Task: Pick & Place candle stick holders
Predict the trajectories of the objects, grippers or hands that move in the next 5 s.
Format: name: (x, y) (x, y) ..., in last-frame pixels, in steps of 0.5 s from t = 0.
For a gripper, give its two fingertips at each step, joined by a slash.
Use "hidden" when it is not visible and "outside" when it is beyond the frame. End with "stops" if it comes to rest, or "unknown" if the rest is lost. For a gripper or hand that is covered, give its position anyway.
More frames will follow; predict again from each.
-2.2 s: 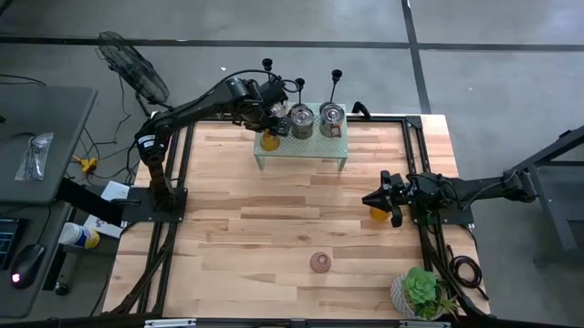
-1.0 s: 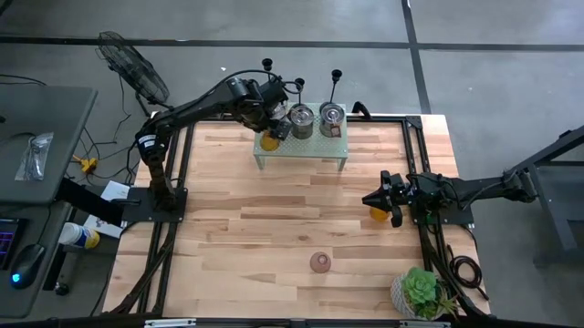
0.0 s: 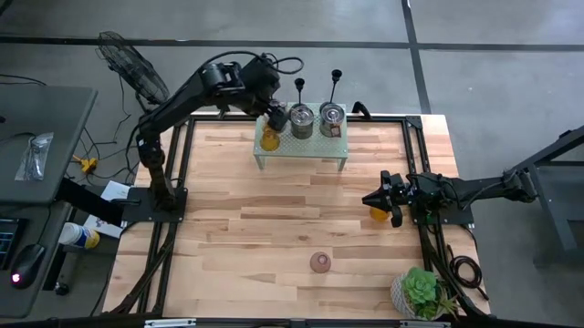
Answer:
robot's left gripper: (269, 107)/(283, 118) (259, 111)/(272, 126) (246, 126)/(259, 144) (234, 160)/(246, 175) (228, 182)/(236, 194) (221, 187)/(225, 198) (226, 199)/(221, 211) (224, 207)/(218, 217) (217, 215)/(217, 216) (223, 208)/(223, 208) (225, 203)/(225, 203)
robot's right gripper: (362, 202)/(362, 200) (362, 202)/(362, 200) (362, 200)/(361, 198) (362, 200)/(362, 198) (362, 198)/(362, 197) (356, 196)/(356, 196) (341, 225)/(341, 225) (326, 254)/(326, 254) (325, 260)/(325, 260) (330, 250)/(330, 250) (326, 245)/(326, 245)

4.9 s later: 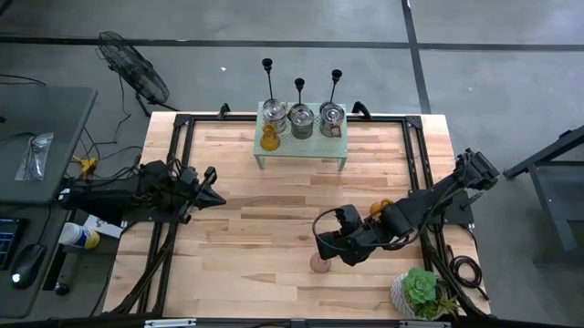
robot's left gripper: (224, 203)/(224, 203) (226, 202)/(226, 202) (229, 198)/(229, 198) (234, 192)/(234, 192) stops
robot's right gripper: (328, 246)/(328, 246) (318, 241)/(318, 241) (316, 240)/(316, 240) (318, 239)/(318, 239) (327, 235)/(327, 235) (333, 241)/(335, 240) (331, 252)/(344, 247) (321, 263)/(336, 259) (315, 264)/(330, 260) stops

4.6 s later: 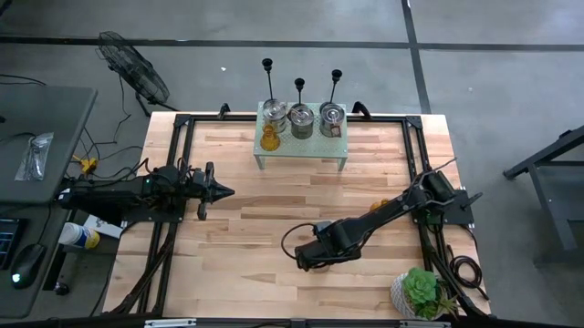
pink glass candlestick holder: (320, 262) (320, 262) (320, 262) hidden hidden hidden (311, 193) (306, 158) (303, 150) (308, 142) (310, 138)
robot's right gripper: (314, 263)/(330, 260) (315, 263)/(331, 261) (318, 263)/(328, 261) (318, 262)/(327, 260) (315, 248)/(324, 245) (312, 220)/(320, 216) (315, 193)/(322, 190) (307, 161)/(316, 159) (298, 147)/(306, 146) (307, 143)/(316, 143) (309, 142)/(319, 141)

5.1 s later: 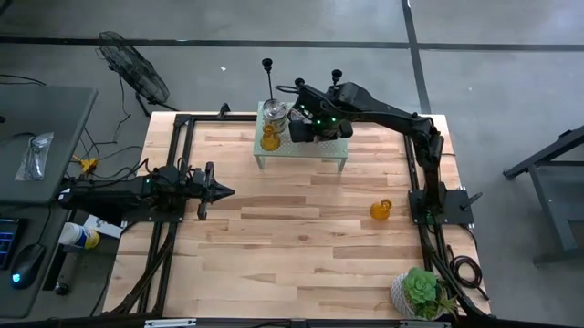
robot's right gripper: (307, 143)/(316, 142) (304, 144)/(313, 143) (310, 139)/(320, 138) (312, 137)/(322, 136) (310, 136)/(320, 135) (310, 131)/(321, 130) (308, 131)/(322, 130) (309, 127)/(323, 126) (328, 136)/(343, 134) (355, 171)/(371, 169) (376, 199)/(392, 199)

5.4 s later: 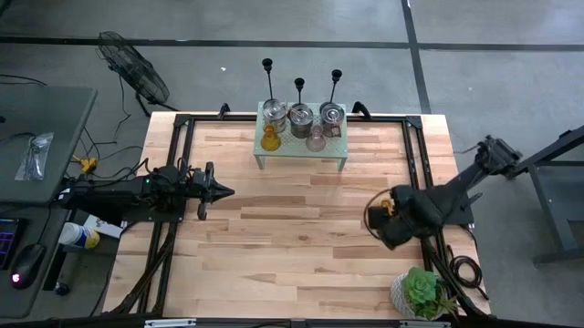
amber glass candlestick holder: (381, 210) (381, 210) (380, 210) (379, 209) (377, 204) (375, 202) (375, 201) (375, 201) hidden hidden (348, 169)
robot's right gripper: (384, 217)/(399, 217) (379, 230)/(394, 230) (374, 224)/(387, 220) (371, 216)/(384, 213) (370, 205)/(384, 202) (369, 198)/(383, 196) (371, 194)/(381, 193) (372, 195)/(380, 194) (371, 195)/(378, 194) (357, 181)/(364, 178) (338, 151)/(345, 148)

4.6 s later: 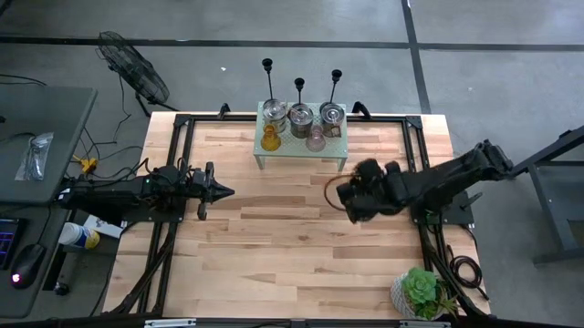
robot's right gripper: (354, 173)/(361, 170) (335, 146)/(342, 142) (331, 140)/(338, 136) (326, 137)/(333, 134) (326, 137)/(332, 134) (326, 137)/(333, 134) (327, 136)/(334, 133) (327, 136)/(334, 133) (327, 136)/(334, 133) (324, 138)/(336, 133) (325, 142)/(337, 137)

